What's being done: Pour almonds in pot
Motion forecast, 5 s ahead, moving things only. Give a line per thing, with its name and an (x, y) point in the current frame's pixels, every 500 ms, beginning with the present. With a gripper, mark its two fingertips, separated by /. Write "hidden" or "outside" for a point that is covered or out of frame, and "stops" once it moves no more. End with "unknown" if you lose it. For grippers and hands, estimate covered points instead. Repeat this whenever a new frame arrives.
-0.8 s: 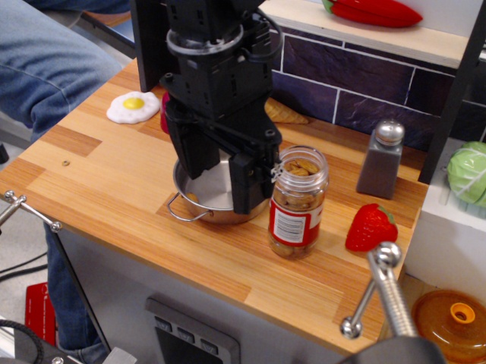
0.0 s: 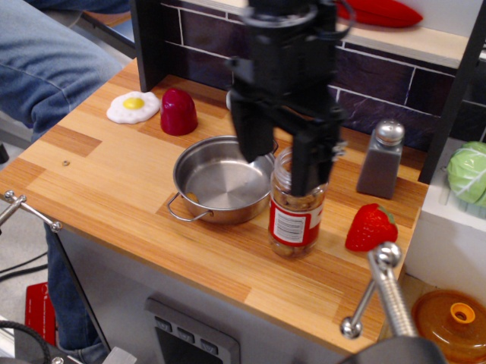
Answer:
clear almond jar with red label: (297, 203) (297, 203) (296, 203) (294, 203) (292, 203) (276, 203) (264, 200) (257, 184) (260, 171) (278, 171) (278, 167)
brown almonds: (296, 209) (296, 209) (295, 209) (294, 209) (292, 209) (275, 209) (263, 207) (258, 193) (262, 178) (279, 174) (277, 170)
black robot gripper: (305, 193)/(256, 158) (352, 195)/(325, 167) (366, 203)/(359, 176) (333, 217)/(341, 185) (300, 231)/(323, 194) (273, 226)/(298, 187) (254, 221)/(280, 181) (245, 205)/(272, 168) (247, 189)/(284, 164) (262, 181)/(308, 164) (256, 166)/(305, 154)

